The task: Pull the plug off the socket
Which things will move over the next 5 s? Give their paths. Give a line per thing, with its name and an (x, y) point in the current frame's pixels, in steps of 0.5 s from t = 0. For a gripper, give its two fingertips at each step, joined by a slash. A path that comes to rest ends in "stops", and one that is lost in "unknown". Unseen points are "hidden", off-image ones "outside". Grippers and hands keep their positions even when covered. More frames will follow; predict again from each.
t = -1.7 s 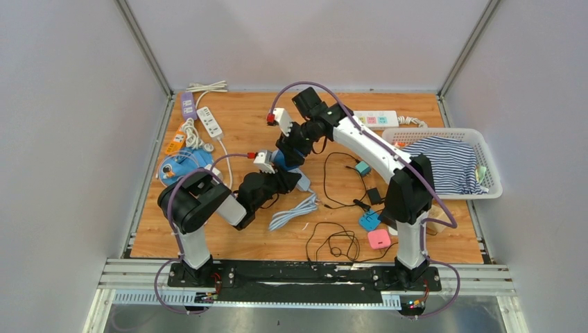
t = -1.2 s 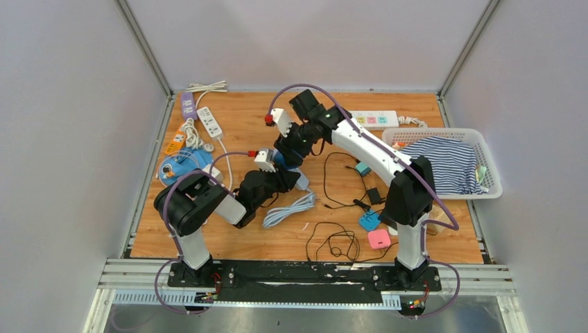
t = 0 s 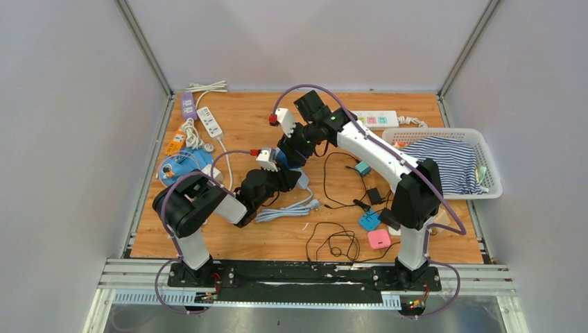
blue cube plug adapter: (290, 157) (291, 157) (292, 157) (293, 157) (294, 157) (295, 157) (296, 157) (297, 157) (297, 157) (300, 157) (302, 156)
robot's right gripper: (290, 163)/(297, 149) (292, 165)/(296, 151) (292, 165)/(297, 151) (294, 164)/(300, 150) (295, 164)/(301, 151) (297, 164)/(302, 150) (298, 166)/(302, 152) (299, 165)/(304, 151) stops

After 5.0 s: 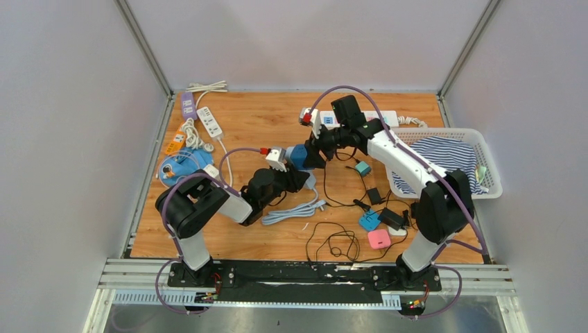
robot's right gripper: (304, 165)/(308, 151) (308, 166)/(311, 152) (307, 165)/(311, 152) (309, 166)/(312, 152) (305, 166)/(309, 152) (307, 165)/(311, 152) (304, 164)/(310, 152) (295, 166)/(302, 153) (291, 178)/(302, 160) (293, 179)/(304, 160) (296, 174)/(307, 156)

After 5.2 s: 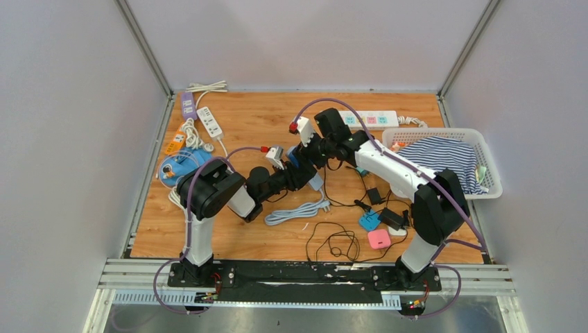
blue cube plug adapter: (300, 156) (299, 156) (300, 156) (305, 154) (317, 151) (332, 158) (347, 179) (360, 181) stops
light blue power strip: (306, 168) (305, 168) (306, 168) (304, 166) (300, 166) (295, 165) (287, 165) (287, 165) (287, 165) (279, 142) (247, 116)
robot's left gripper: (310, 173)/(313, 174) (309, 172)/(313, 173) (309, 171)/(313, 172) (309, 172)/(312, 173) (305, 171)/(308, 171) (299, 170)/(303, 170) (290, 169)/(295, 170) (289, 169)/(294, 170) (289, 169)/(294, 170) (282, 149)/(288, 150) (251, 123)/(255, 120)
robot's right gripper: (299, 170)/(308, 157) (300, 170)/(308, 156) (302, 167)/(310, 154) (299, 170)/(307, 156) (316, 162)/(325, 148) (332, 172)/(337, 155) (349, 191)/(352, 176) (359, 191)/(364, 174) (357, 184)/(365, 163) (350, 182)/(357, 160) (350, 181)/(357, 159)

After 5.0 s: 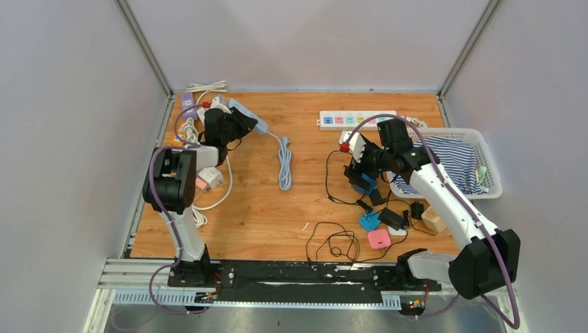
light blue power strip: (247, 116) (239, 117) stops
robot's left gripper: (253, 123)/(257, 120) (238, 121)/(243, 117) (218, 112)/(235, 104) (229, 112)/(255, 113) (257, 145)/(287, 159) (293, 136)/(318, 153) (307, 135)/(330, 156) (303, 134)/(326, 157) (295, 133)/(318, 153) (260, 130)/(285, 139) (254, 128)/(279, 137)
robot's right gripper: (350, 181)/(358, 159) (350, 183)/(357, 161) (352, 184)/(359, 161) (360, 182)/(370, 158) (369, 178)/(385, 152) (388, 167)/(410, 146) (399, 167)/(423, 152) (403, 166)/(428, 152) (407, 160)/(433, 150) (411, 153)/(439, 148) (414, 149)/(443, 146)

